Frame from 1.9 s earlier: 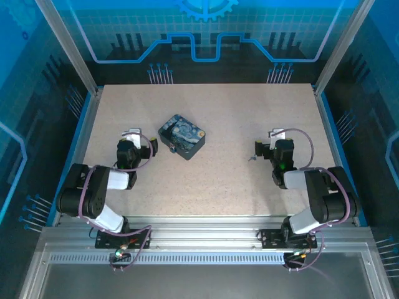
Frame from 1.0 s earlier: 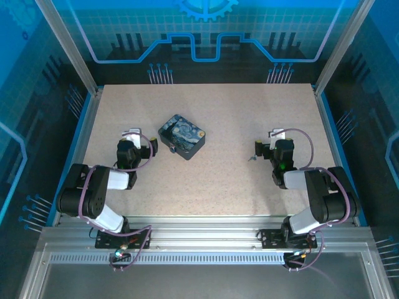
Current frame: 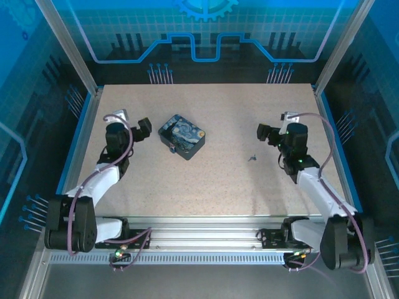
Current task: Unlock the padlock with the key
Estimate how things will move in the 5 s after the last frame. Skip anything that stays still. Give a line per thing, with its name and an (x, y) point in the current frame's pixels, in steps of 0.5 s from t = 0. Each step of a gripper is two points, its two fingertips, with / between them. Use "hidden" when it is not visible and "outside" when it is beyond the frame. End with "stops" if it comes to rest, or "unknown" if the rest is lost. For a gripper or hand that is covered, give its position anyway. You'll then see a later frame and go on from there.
blue Starry Night tin box: (181, 137) (181, 137) (186, 139) (198, 145) (205, 147) stops
small metal padlock: (173, 149) (173, 149) (178, 152) (192, 159) (201, 163) stops
robot's left gripper: (124, 125)/(144, 120) (148, 117)/(163, 110) (165, 126)/(178, 120) (178, 139)/(190, 134) (183, 147)/(195, 142) (182, 151)/(193, 145) (173, 154)/(186, 149) (187, 167)/(200, 164) (187, 170)/(200, 166) stops
robot's right gripper: (263, 125)/(285, 128) (242, 142)/(259, 146) (233, 158)/(251, 161) (224, 159)/(241, 162) (216, 148)/(229, 152) (213, 143)/(225, 146) (234, 142)/(247, 145) (252, 151)/(260, 153) (253, 156)/(257, 158) (254, 155)/(254, 155) (255, 146)/(255, 146)

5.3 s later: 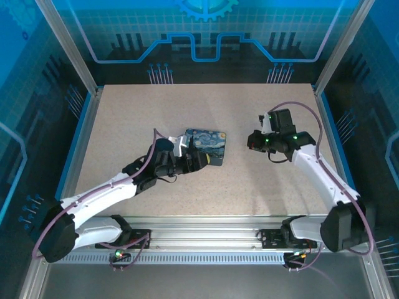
small keys on a ring: hidden (226, 154) (226, 151) (226, 152) (226, 153) (225, 154) (223, 155) (223, 157) (223, 159) (223, 160) (221, 162)
robot's left gripper: (197, 162)/(209, 159) (215, 150)/(223, 150) (225, 150)/(227, 152) (224, 154)/(225, 155) (224, 156)/(224, 156) (221, 157)/(221, 158) (221, 159)/(221, 159) (220, 159)/(220, 159) (219, 163)/(219, 163) stops
robot's right gripper: (249, 142)/(249, 142) (228, 150)/(229, 150) (225, 146)/(225, 146) (225, 146)/(225, 146) (226, 146)/(226, 146) (225, 148)/(225, 148) (226, 148)/(226, 148) (228, 151)/(233, 152) (227, 152)/(230, 152) (224, 155)/(225, 154) (223, 160)/(224, 159)

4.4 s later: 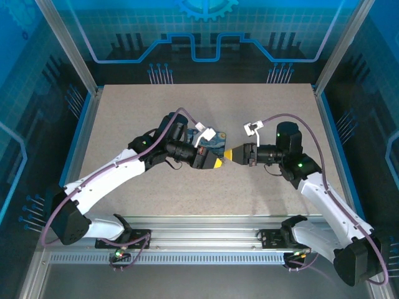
small keys on a ring: (223, 160) (222, 161) (220, 163) (218, 160) (217, 158) (216, 157) (217, 160) (218, 163) stops
robot's left gripper: (221, 164)/(221, 164) (220, 164)/(221, 164) (219, 164)/(220, 164) (207, 157)/(211, 159) (211, 154)/(215, 155) (214, 154)/(214, 154) (213, 158)/(213, 158) (215, 164)/(215, 165) stops
robot's right gripper: (225, 154)/(227, 153) (223, 158)/(224, 157) (223, 160)/(223, 160) (224, 156)/(224, 156) (220, 154)/(220, 153) (219, 152)/(219, 152) (223, 155)/(225, 154) (223, 161)/(225, 159) (220, 164)/(221, 163) (220, 166)/(221, 166) (220, 168)/(220, 167)

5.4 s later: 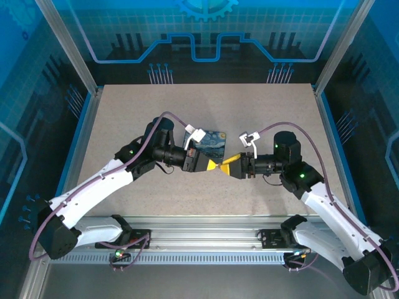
blue Starry Night tin box: (204, 147) (204, 147) (204, 147) (204, 147) (204, 147) (204, 147) (206, 145) (208, 143) (210, 142) stops
small metal padlock: hidden hidden hidden hidden (202, 163) (202, 163) (204, 161) (207, 159) (209, 157) stops
small keys on a ring: (219, 166) (218, 167) (218, 168) (220, 162) (228, 153) (232, 137) (232, 131) stops
robot's left gripper: (215, 166)/(215, 166) (215, 168)/(215, 168) (214, 169)/(214, 169) (204, 157)/(212, 160) (193, 169)/(209, 171) (196, 164)/(213, 168) (200, 161)/(217, 165) (207, 161)/(218, 165) (207, 159)/(221, 163) (211, 158)/(218, 160) (209, 158)/(219, 160)
robot's right gripper: (222, 167)/(224, 164) (220, 167)/(221, 165) (220, 167)/(220, 167) (221, 163)/(221, 163) (230, 152)/(230, 152) (234, 137)/(234, 137) (233, 129)/(233, 129) stops

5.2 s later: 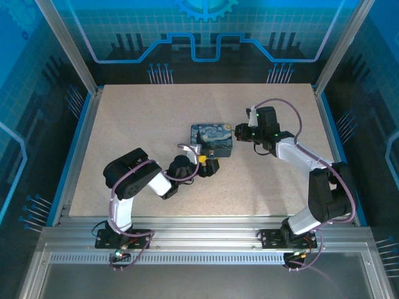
blue Starry Night tin box: (211, 141) (212, 139) (209, 138) (207, 137) (206, 137) (204, 137) (201, 135) stops
small metal padlock: (211, 156) (211, 154) (210, 153) (209, 151) (208, 151) (208, 152) hidden hidden (199, 148) stops
small keys on a ring: (234, 131) (236, 133) (233, 134) (229, 136) (229, 136) (227, 137) (224, 139) (223, 140) (223, 140) (222, 135) (222, 125)
robot's left gripper: (206, 157)/(218, 160) (207, 156)/(223, 160) (213, 156)/(226, 161) (213, 154)/(224, 158) (209, 157)/(220, 160) (204, 155)/(220, 160) (203, 152)/(221, 158) (202, 151)/(213, 155) (205, 153)/(212, 156) (195, 153)/(207, 155) (190, 150)/(205, 153)
robot's right gripper: (236, 130)/(236, 130) (238, 133)/(238, 133) (233, 134)/(234, 134) (231, 135)/(232, 135) (231, 136)/(231, 137) (230, 137)/(230, 137) (225, 139)/(225, 139) (224, 140)/(224, 140) (224, 140)/(224, 140) (225, 141)/(226, 141) (223, 121)/(223, 121)

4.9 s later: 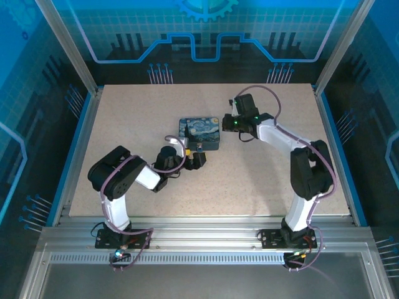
blue Starry Night tin box: (199, 134) (200, 133) (201, 133) (200, 134) (200, 136) (201, 138) (202, 139) (201, 140) (200, 141) stops
robot's left gripper: (190, 151)/(204, 154) (192, 150)/(208, 153) (192, 150)/(209, 153) (196, 152)/(211, 155) (197, 152)/(214, 157) (204, 155)/(215, 159) (205, 155)/(213, 157) (204, 156)/(211, 158) (204, 157)/(209, 158) (204, 158)/(209, 159) (202, 160)/(204, 160)
robot's right gripper: (224, 124)/(225, 124) (216, 111)/(217, 111) (212, 115)/(212, 115) (209, 117)/(210, 117) (210, 118)/(211, 118) (209, 120)/(210, 120) (210, 120)/(210, 120) (209, 122)/(210, 122) (209, 123)/(209, 123) stops

